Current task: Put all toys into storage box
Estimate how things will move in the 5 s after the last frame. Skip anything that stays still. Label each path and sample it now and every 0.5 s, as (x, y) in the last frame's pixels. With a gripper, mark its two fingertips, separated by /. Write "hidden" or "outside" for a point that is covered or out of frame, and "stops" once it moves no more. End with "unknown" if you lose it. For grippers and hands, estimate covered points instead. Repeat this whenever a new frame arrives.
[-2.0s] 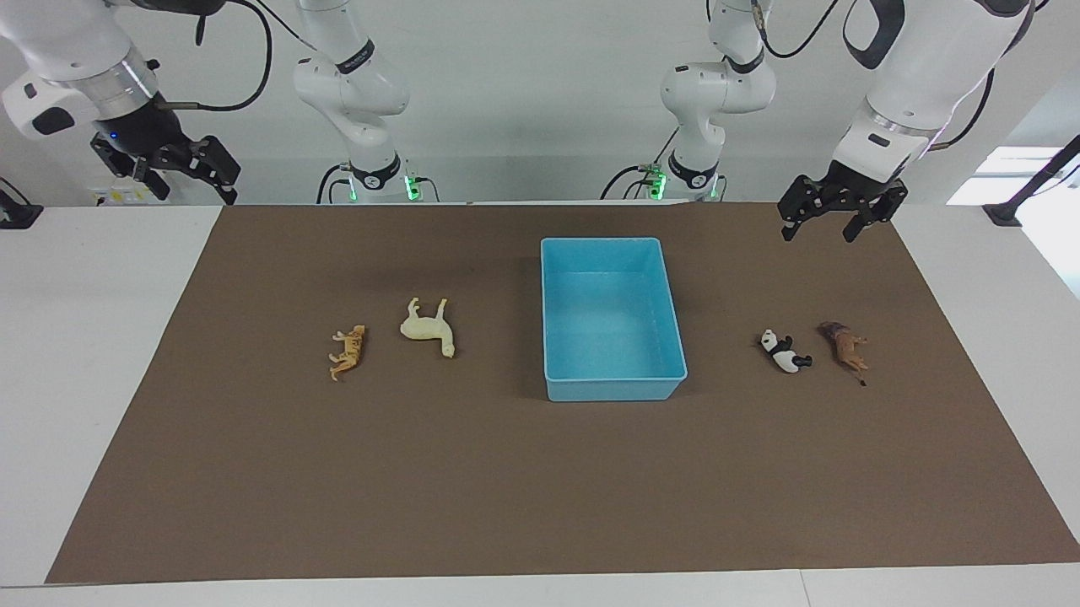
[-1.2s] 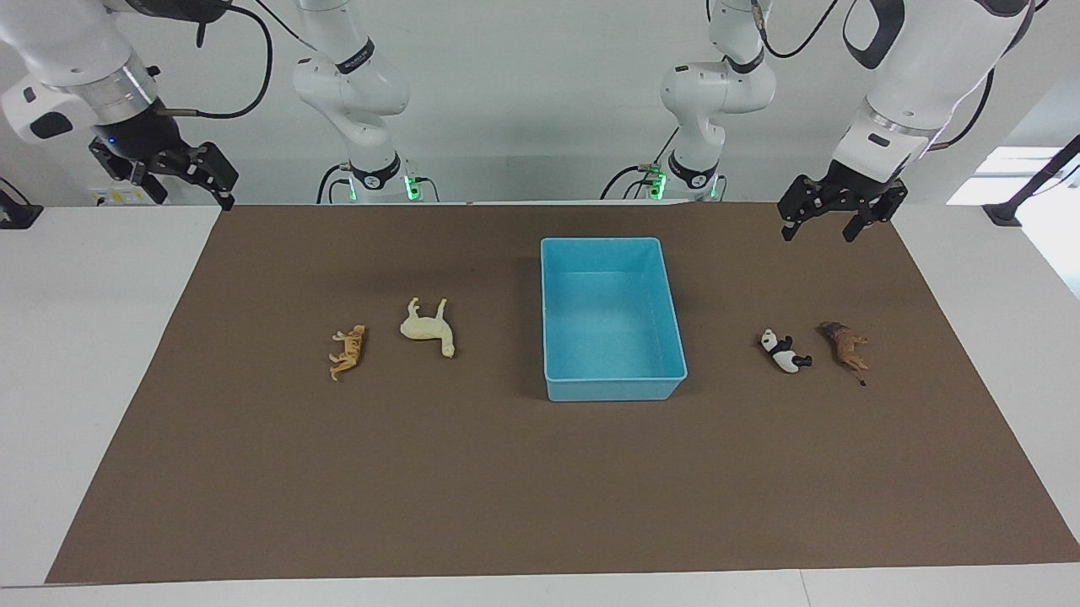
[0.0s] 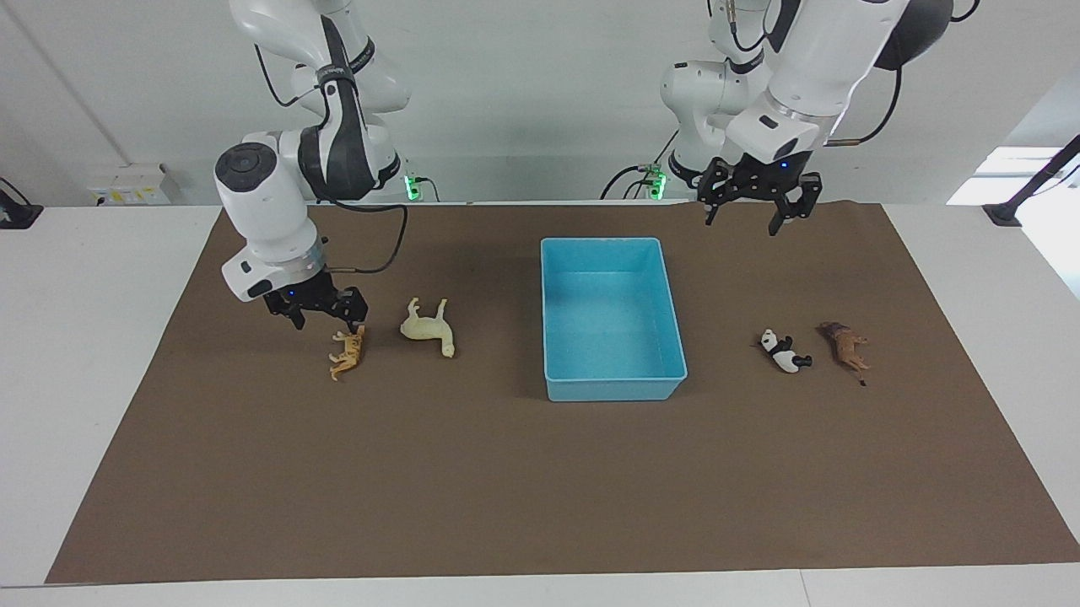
orange toy tiger: (348, 351) (348, 351) (348, 351) (349, 356) (343, 354) (314, 349) (258, 285) (245, 260) (313, 252) (509, 271) (595, 313)
black and white toy panda: (783, 352) (783, 352) (783, 352) (783, 352) (785, 354) (801, 349) (701, 310) (608, 341) (584, 351) stops
robot's left gripper: (715, 223)/(774, 231) (749, 217)/(807, 218) (800, 299)/(846, 288) (782, 351)/(819, 339) (773, 365)/(808, 354) (792, 361)/(815, 354) (699, 317)/(725, 308) (603, 322)/(633, 312) (720, 310)/(767, 301) (866, 326)/(920, 330) (859, 355)/(909, 360)
robot's right gripper: (303, 325)/(353, 330) (319, 343)/(366, 347) (332, 347)/(375, 350) (343, 352)/(369, 354) (347, 351)/(363, 352) (322, 343)/(339, 345) (264, 283)/(285, 284) (248, 248)/(270, 248) (305, 247)/(327, 246) (532, 271)/(552, 268) (586, 322)/(603, 319)

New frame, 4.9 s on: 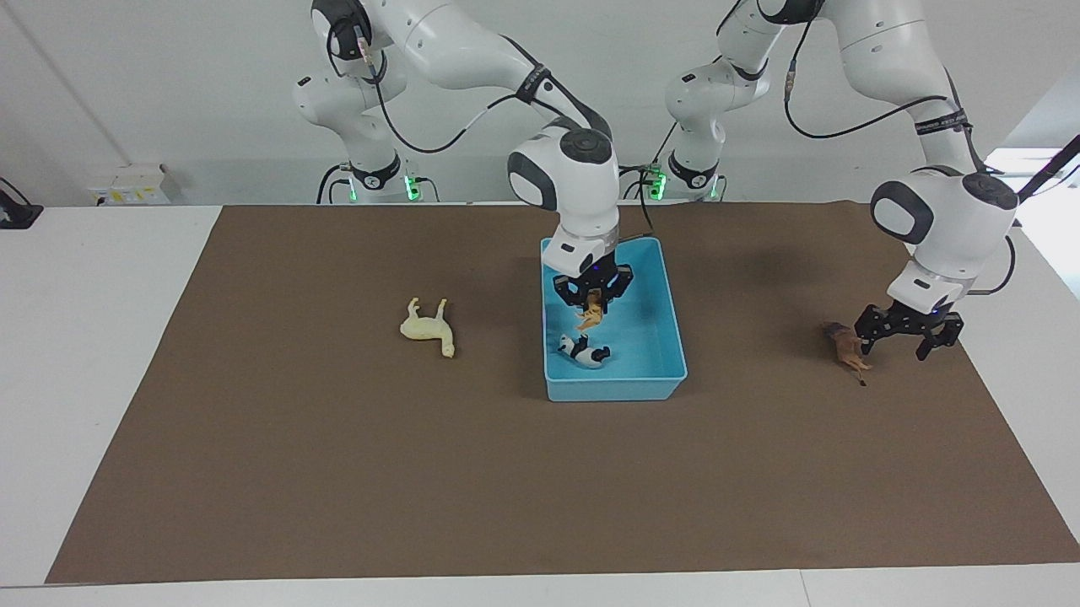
orange toy tiger: (592, 312) (605, 317) (613, 322) stops
cream toy llama: (429, 327) (429, 327) (429, 327) (429, 327) (429, 327) (429, 327) (431, 327) (435, 334) (445, 329) (507, 287) (577, 284)
brown toy lion: (847, 346) (851, 347) (854, 347) (873, 342) (756, 326) (633, 309) (641, 343) stops
robot's left gripper: (868, 351)/(920, 356) (843, 358)/(892, 363) (831, 356)/(875, 361) (862, 358)/(871, 359) (780, 353)/(788, 352) (623, 322)/(633, 319) (671, 307)/(713, 289) (754, 226)/(807, 215) (773, 216)/(834, 212) (781, 213)/(841, 209) (789, 210)/(849, 206)
robot's right gripper: (587, 316)/(603, 314) (558, 299)/(604, 299) (434, 304)/(489, 298) (425, 343)/(459, 311) (411, 350)/(434, 316) (427, 333)/(445, 299) (414, 342)/(431, 309) (423, 352)/(438, 323) (434, 344)/(442, 329) (472, 292)/(486, 277) (569, 285)/(587, 276)

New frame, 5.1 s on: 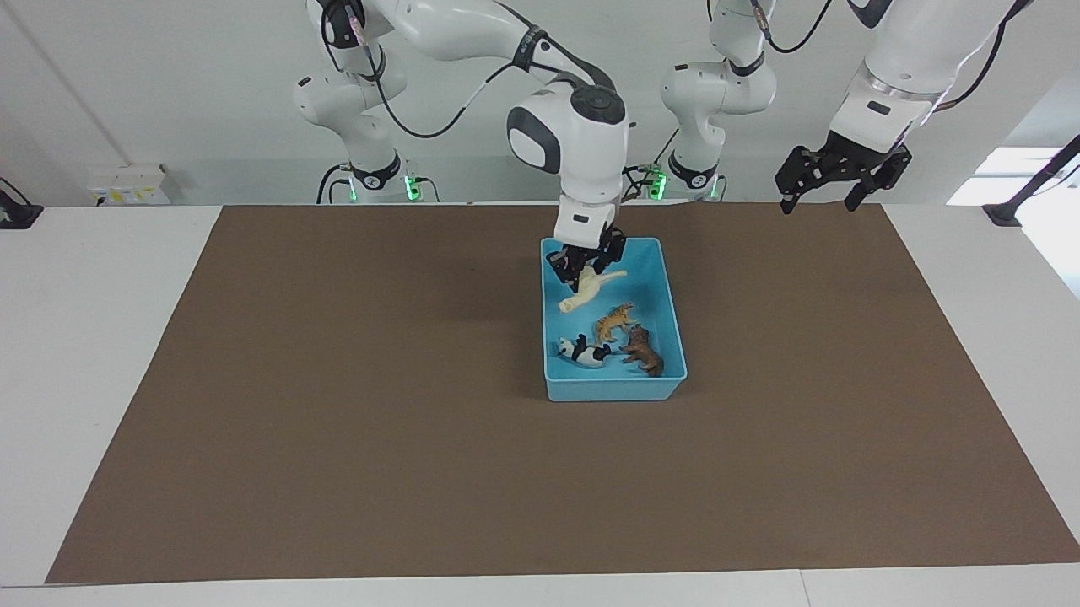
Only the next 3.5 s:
cream toy llama: (589, 287) (600, 319) (592, 310) stops
robot's left gripper: (789, 209)/(849, 206) (787, 206)/(845, 202) (788, 206)/(846, 202) (788, 206)/(846, 202) (800, 214)/(858, 209) (795, 239)/(850, 233) (796, 250)/(850, 244) (801, 249)/(855, 243)
robot's right gripper: (576, 293)/(595, 285) (576, 301)/(609, 295) (475, 284)/(532, 283) (209, 293)/(277, 295) (186, 224)/(248, 230) (180, 190)/(243, 194) (175, 214)/(238, 218) (176, 226)/(237, 231)

